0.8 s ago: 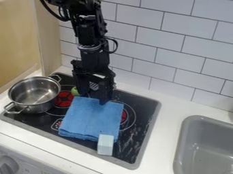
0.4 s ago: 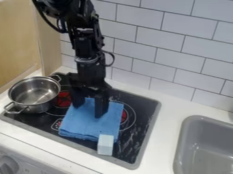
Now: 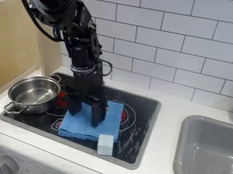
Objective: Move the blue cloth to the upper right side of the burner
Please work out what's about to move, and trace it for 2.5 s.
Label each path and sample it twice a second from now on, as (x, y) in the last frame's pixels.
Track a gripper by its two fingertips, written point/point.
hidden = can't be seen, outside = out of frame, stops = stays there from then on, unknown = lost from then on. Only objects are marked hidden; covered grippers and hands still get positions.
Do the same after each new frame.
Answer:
blue cloth: (92, 119) (95, 116) (102, 109) (118, 106) (134, 107) (138, 107)
black robot gripper: (74, 114)/(95, 126) (81, 112)/(102, 125) (89, 105)/(110, 118) (106, 101)/(125, 114) (123, 100)/(141, 114) (127, 100)/(144, 114)

